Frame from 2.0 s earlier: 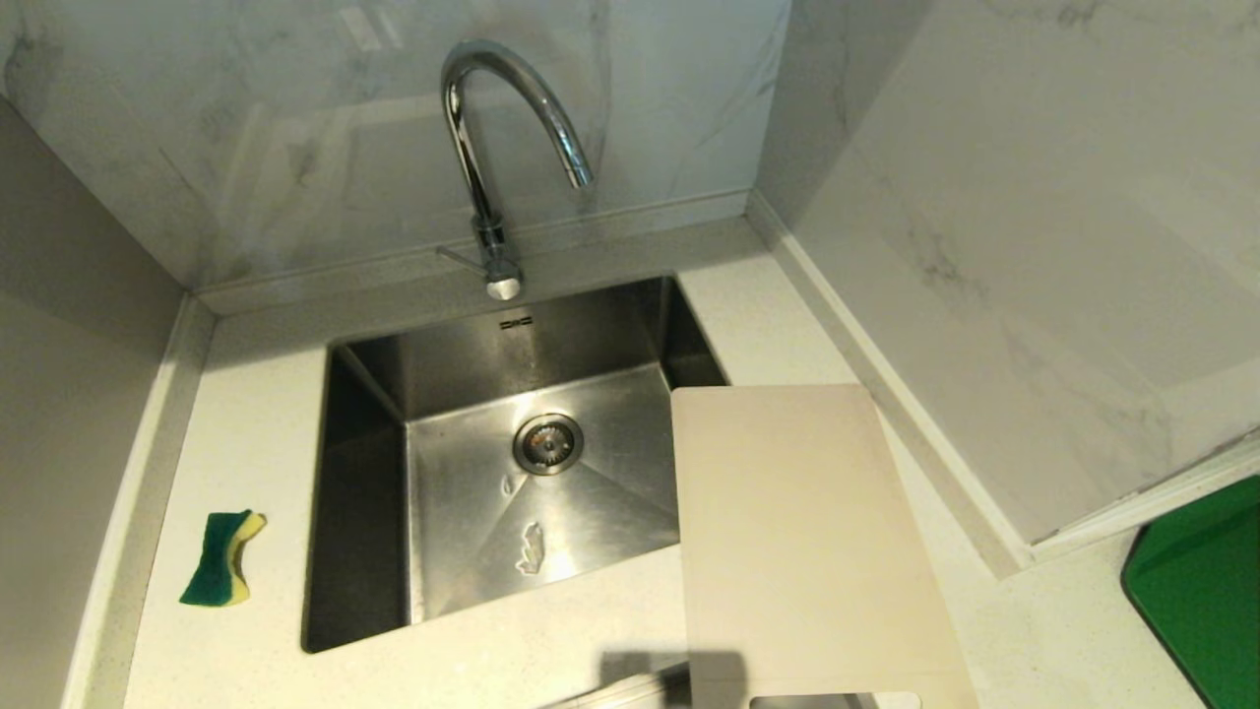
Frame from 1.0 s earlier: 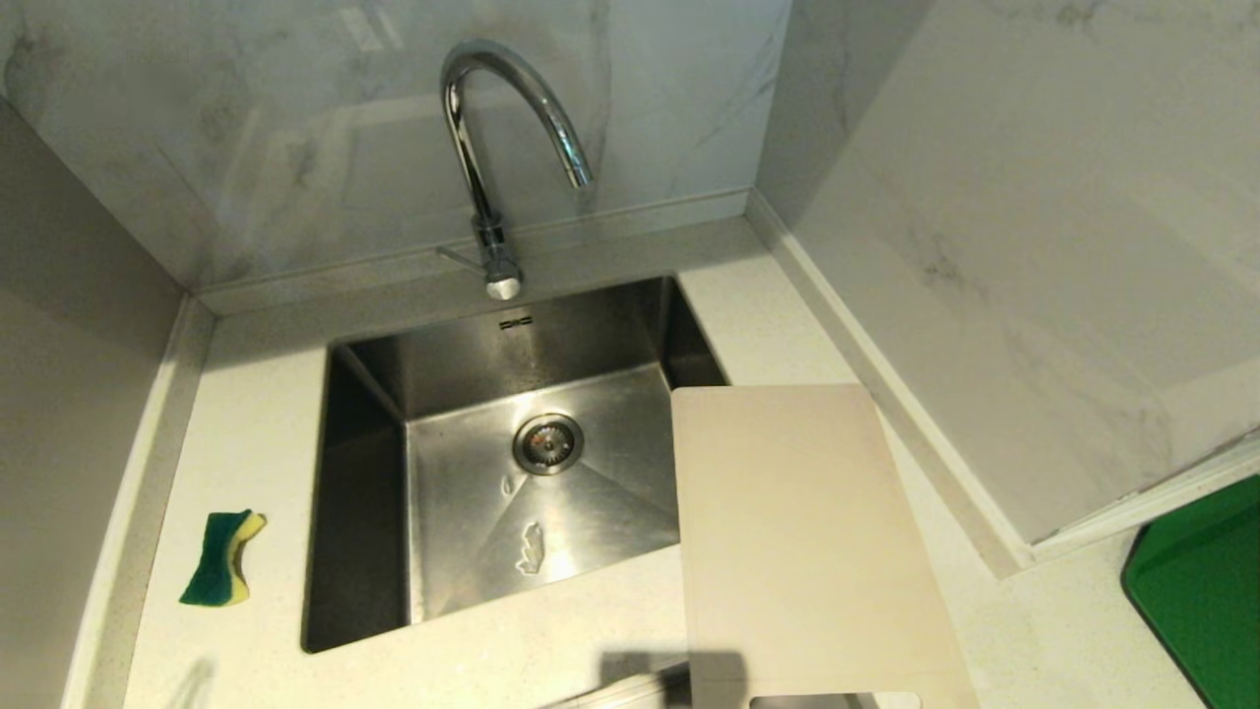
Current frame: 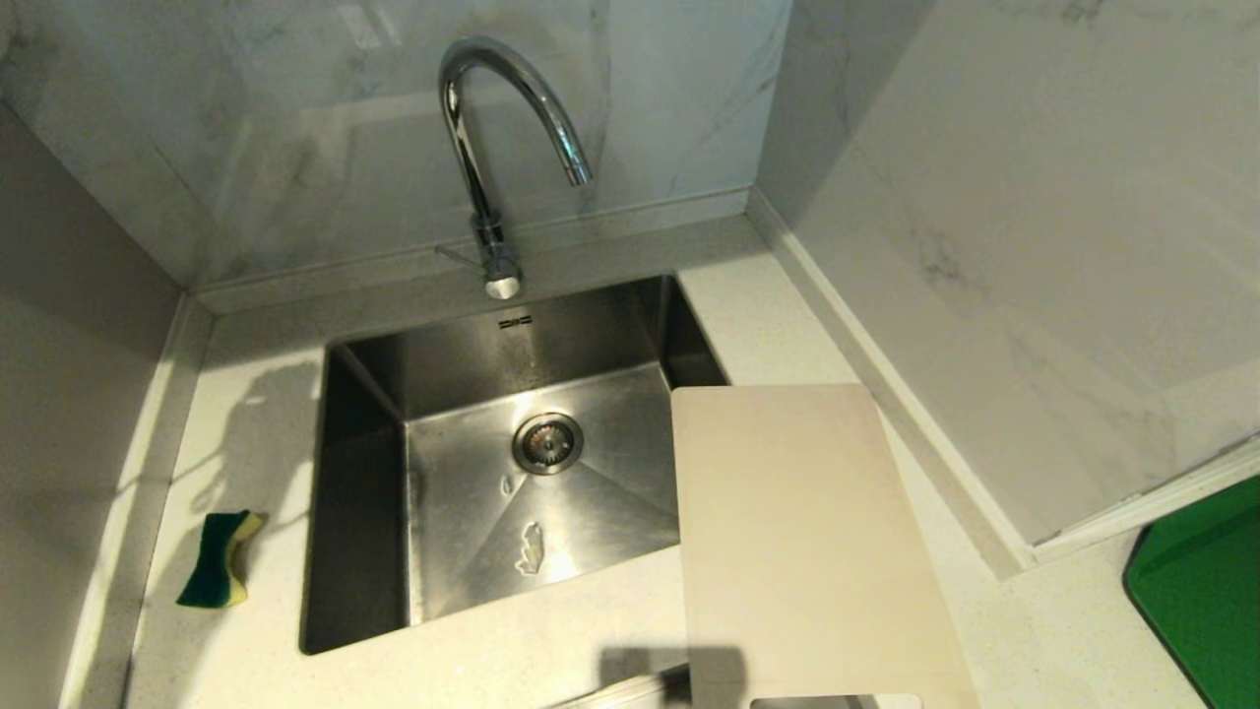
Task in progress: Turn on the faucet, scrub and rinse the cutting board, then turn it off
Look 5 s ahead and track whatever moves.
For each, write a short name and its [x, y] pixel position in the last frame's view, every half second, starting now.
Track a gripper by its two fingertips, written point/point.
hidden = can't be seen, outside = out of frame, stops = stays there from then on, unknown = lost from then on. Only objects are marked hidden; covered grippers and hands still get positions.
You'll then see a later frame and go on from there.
robot's left gripper: outside [268, 181]/[270, 181] [390, 251]/[391, 250] [401, 257]/[431, 221] [403, 294]/[441, 232] [415, 300]/[456, 234] [417, 286]/[465, 225] [416, 298]/[465, 239] [422, 305]/[470, 249] [415, 322]/[464, 267] [416, 331]/[465, 274]

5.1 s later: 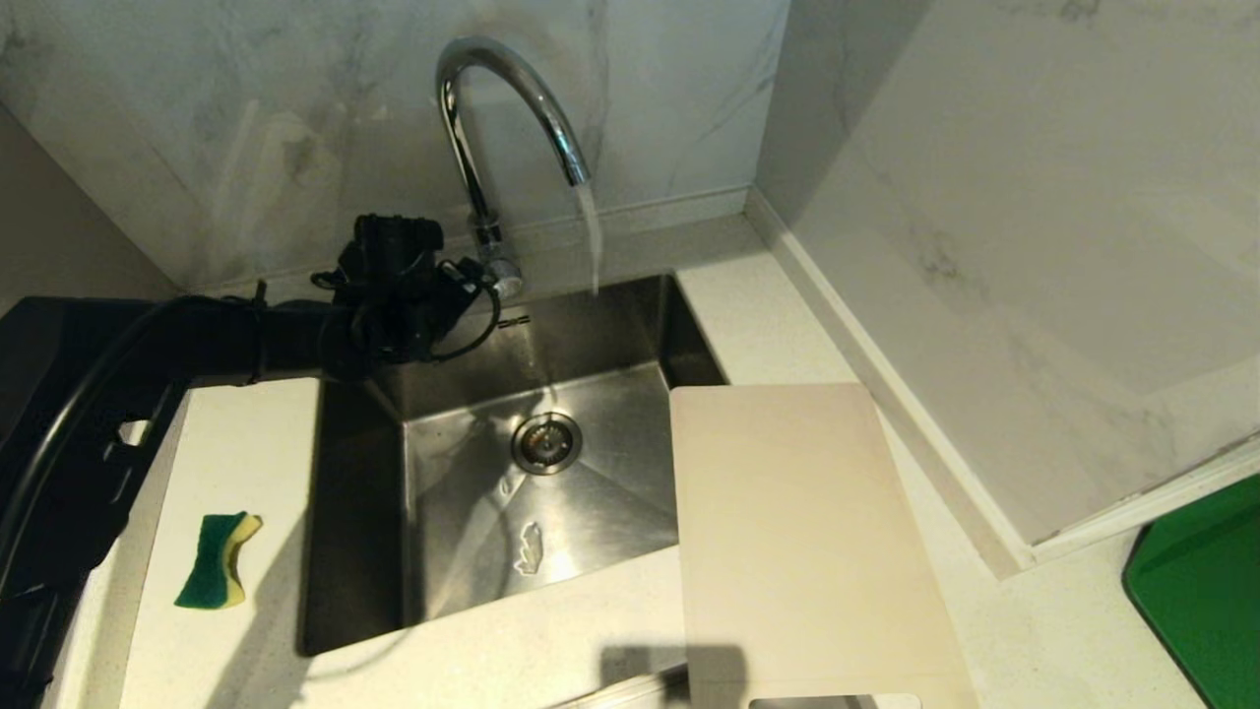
robot's left gripper: [421, 337]/[469, 279] [424, 341]/[473, 281] [426, 334]/[476, 272] [388, 263]/[449, 198] [261, 219]/[344, 198] [183, 386]/[187, 385] [172, 517]/[198, 511] [172, 554]/[247, 530] [165, 579]/[257, 546] [185, 578]/[235, 560] [219, 561]/[221, 561]

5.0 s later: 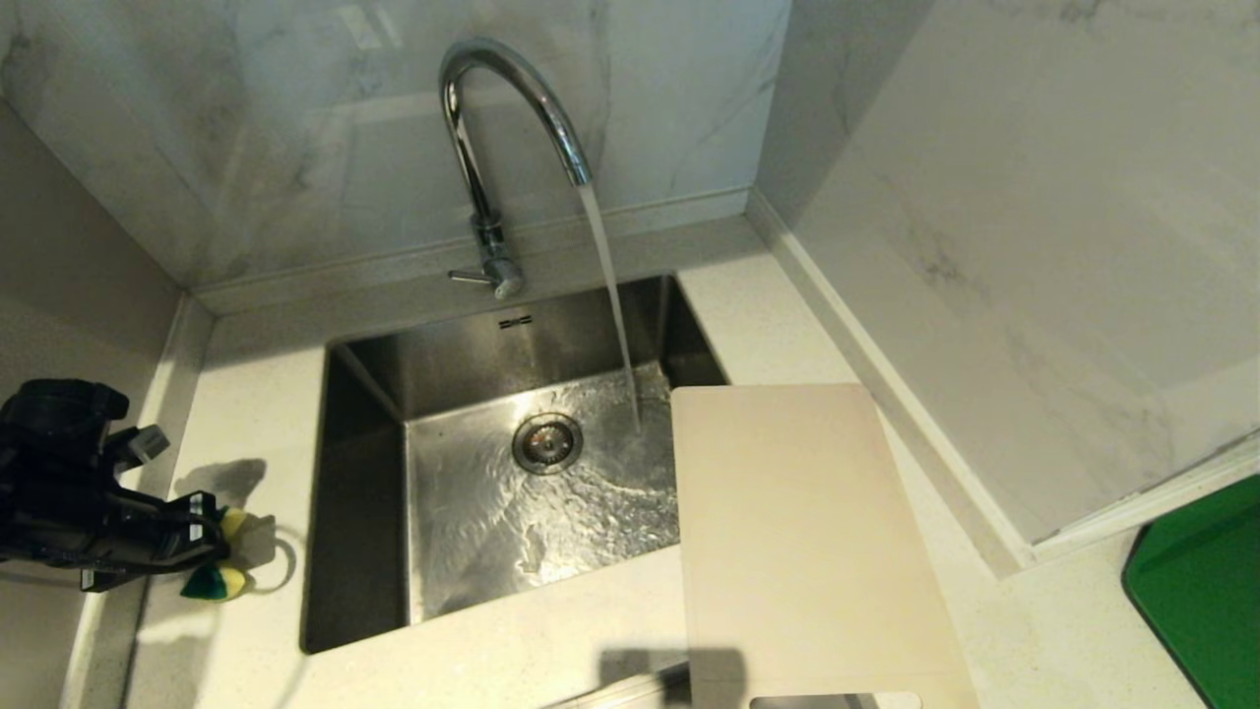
green and yellow sponge: [217, 553] [215, 509] [217, 478] [208, 461] [193, 458] [147, 439] [59, 408] [2, 396] hidden hidden hidden
robot's left gripper: [219, 561]/[221, 561] [220, 517]/[222, 517] [224, 485]/[225, 484] [214, 469]/[216, 469] [205, 466]/[207, 466] [165, 456]/[167, 455] [65, 413]/[68, 412] outside outside outside outside

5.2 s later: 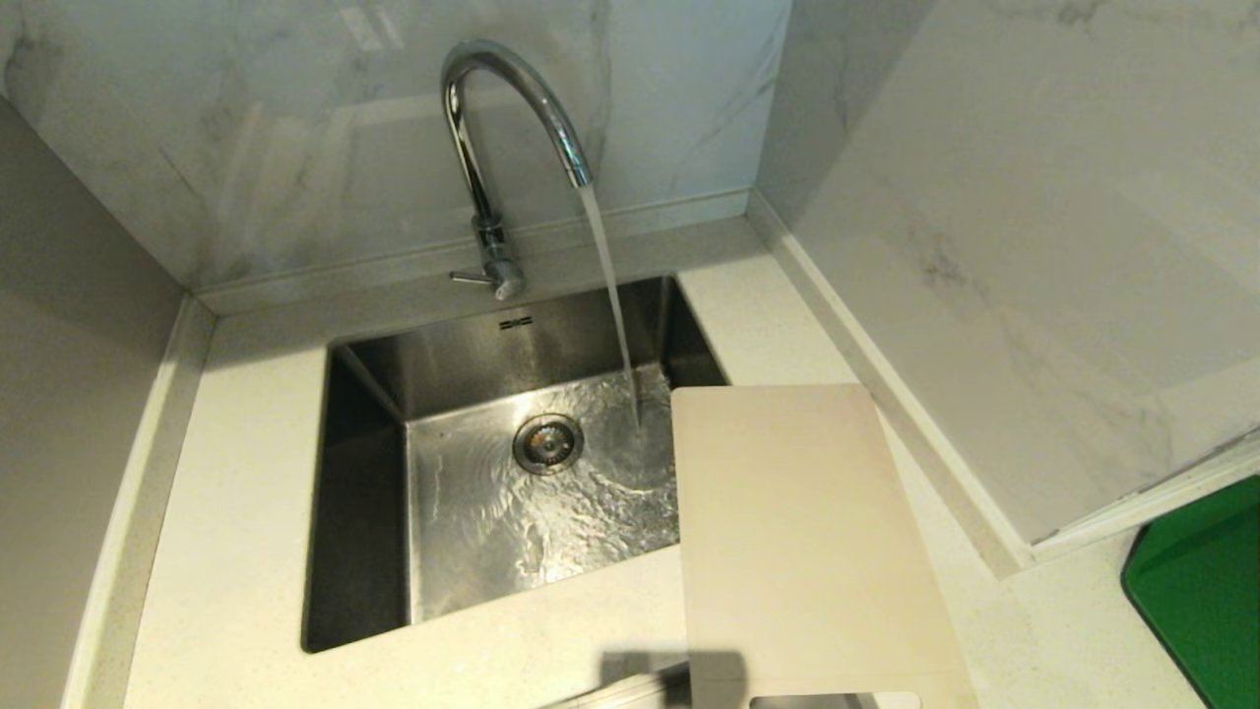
robot's right gripper: outside outside outside [1149, 416]/[1176, 405] [947, 548]/[1007, 476] [877, 707]/[898, 571] outside/[873, 637] outside/[877, 691] outside outside outside

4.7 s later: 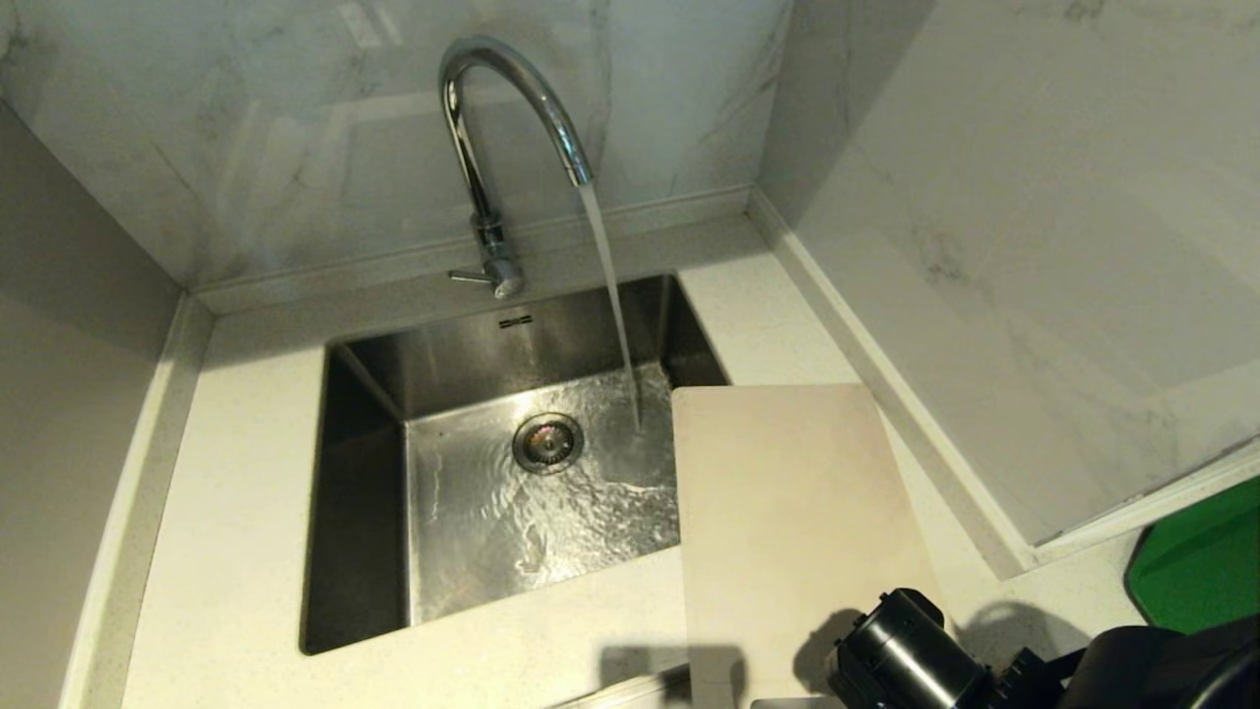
beige cutting board: [803, 555] [803, 555] [803, 553] [803, 550] [800, 543] [799, 542] [799, 542] [799, 541] [799, 541] [799, 540] [764, 546]
robot's right gripper: outside outside outside outside/[834, 707] outside/[830, 696] outside/[819, 701] outside outside outside outside outside

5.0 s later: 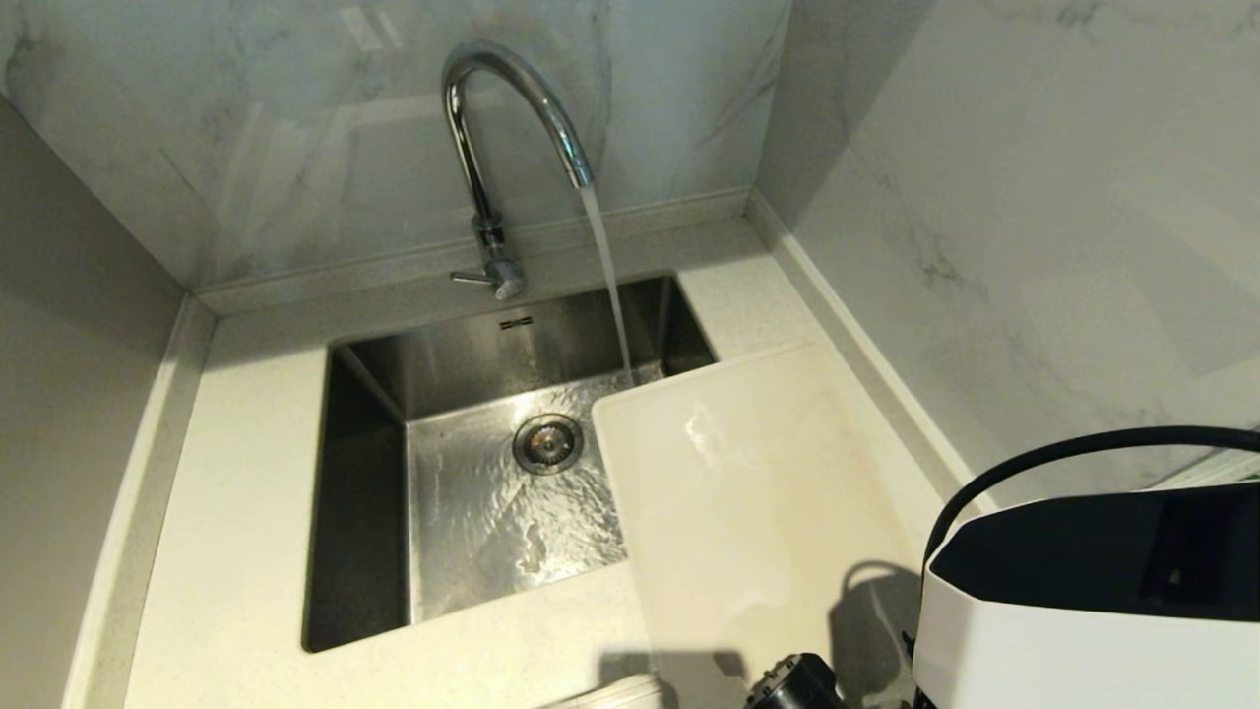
beige cutting board: [764, 546] [757, 569] [768, 569] [800, 557] [842, 549] [884, 552] [917, 553] [920, 535] [897, 501] [836, 471] [746, 437]
robot's right gripper: outside outside outside outside [881, 703]/[877, 678] [936, 656]/[931, 635] [975, 606]/[968, 589] [983, 574]/[977, 559] [974, 543]/[968, 527] [932, 510]/[926, 495] [834, 455]/[826, 442]

